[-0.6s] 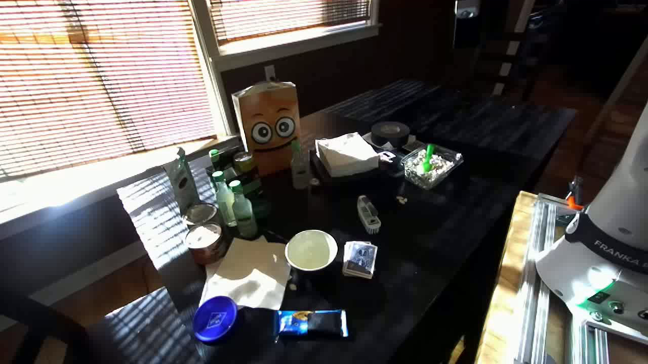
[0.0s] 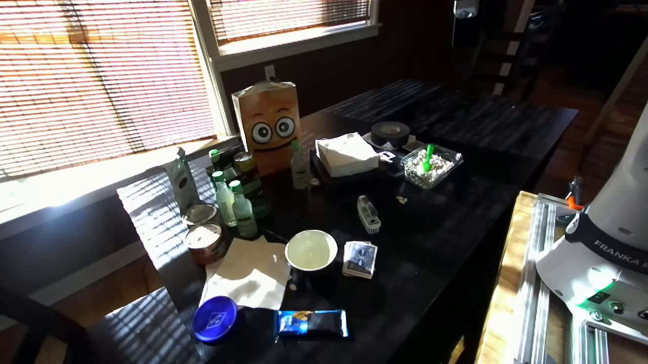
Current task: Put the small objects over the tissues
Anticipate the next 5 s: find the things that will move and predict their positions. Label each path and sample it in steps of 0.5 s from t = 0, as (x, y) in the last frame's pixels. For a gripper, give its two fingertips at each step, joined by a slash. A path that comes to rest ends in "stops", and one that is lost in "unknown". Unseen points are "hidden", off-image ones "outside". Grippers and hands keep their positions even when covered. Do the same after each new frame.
gripper: (486, 31)/(460, 44) (400, 59)/(378, 77) (368, 97)/(353, 113) (367, 114)/(354, 132) (348, 117)/(338, 137) (332, 144)/(330, 163) (327, 151)/(327, 168) (316, 147)/(318, 165) (309, 163)/(315, 179) (309, 172)/(315, 186) (310, 176)/(315, 187)

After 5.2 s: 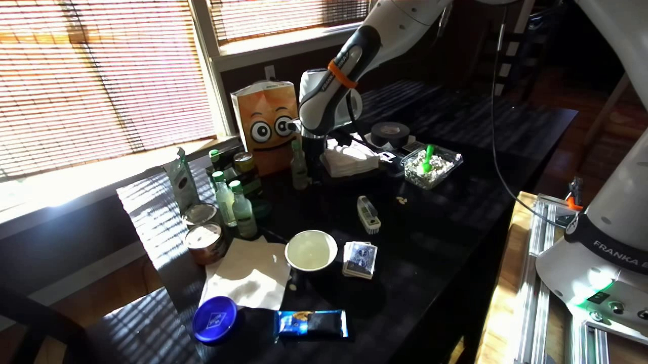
small round gray cap: (315, 182) (315, 182) (314, 177) (323, 167) (331, 156) (342, 148) (349, 147) stops
gripper: (311, 176)/(316, 187) (314, 181)/(318, 188) (311, 176)/(315, 183) (308, 160)/(312, 166) (318, 149)/(322, 155) (342, 143)/(346, 150) (346, 144)/(350, 150) (345, 145)/(348, 152) (344, 148)/(346, 154) (341, 142)/(345, 155) (314, 135)/(318, 149)

